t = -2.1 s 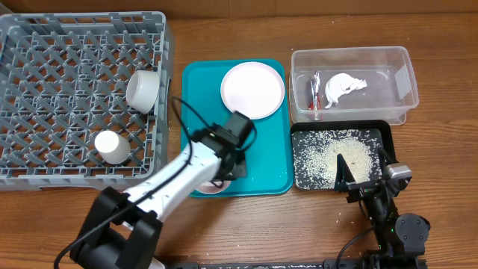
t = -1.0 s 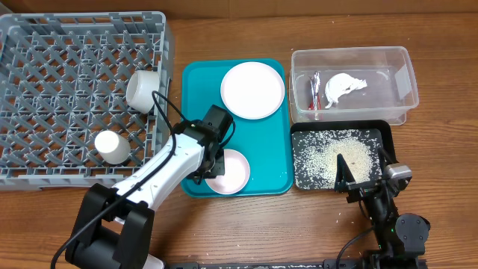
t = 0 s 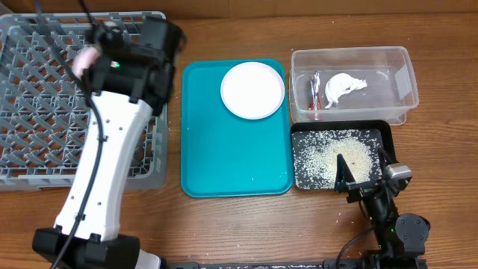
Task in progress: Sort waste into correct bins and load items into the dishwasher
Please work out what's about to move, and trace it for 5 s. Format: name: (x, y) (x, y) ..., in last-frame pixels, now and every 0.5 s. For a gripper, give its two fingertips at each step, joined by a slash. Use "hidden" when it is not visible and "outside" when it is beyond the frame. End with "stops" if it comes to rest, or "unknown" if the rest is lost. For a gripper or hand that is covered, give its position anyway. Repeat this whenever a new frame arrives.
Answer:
small pink bowl: (92, 69) (81, 73) (93, 77) (105, 81) (121, 90) (121, 90) (121, 90) (121, 90) hidden hidden hidden
pale pink plate: (252, 90) (252, 90) (252, 90) (252, 90) (252, 90) (252, 90) (252, 95) (213, 103) (120, 77) (73, 63) (68, 69)
robot's left gripper: (81, 82)/(81, 82) (70, 79)/(71, 79) (78, 86)/(78, 86) (90, 87)/(90, 87) (115, 98)/(138, 96) (230, 76)/(247, 76) (226, 106)/(231, 106) (188, 102)/(189, 102) (79, 81)/(79, 81) (37, 90)/(37, 90) (40, 83)/(40, 83)

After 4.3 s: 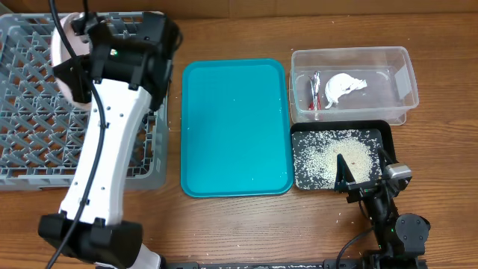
pale pink plate: (75, 61) (70, 66) (65, 72) (63, 80) (66, 94) (70, 109) stops
robot's left gripper: (55, 75)/(55, 75) (30, 95)/(30, 95) (46, 74)/(46, 74) (40, 79)/(41, 79) (41, 80)/(61, 82) (106, 73)/(137, 84) (143, 120)/(197, 133) (173, 156)/(222, 179) (129, 102)/(187, 121) (110, 159)/(163, 166) (140, 150)/(182, 155)

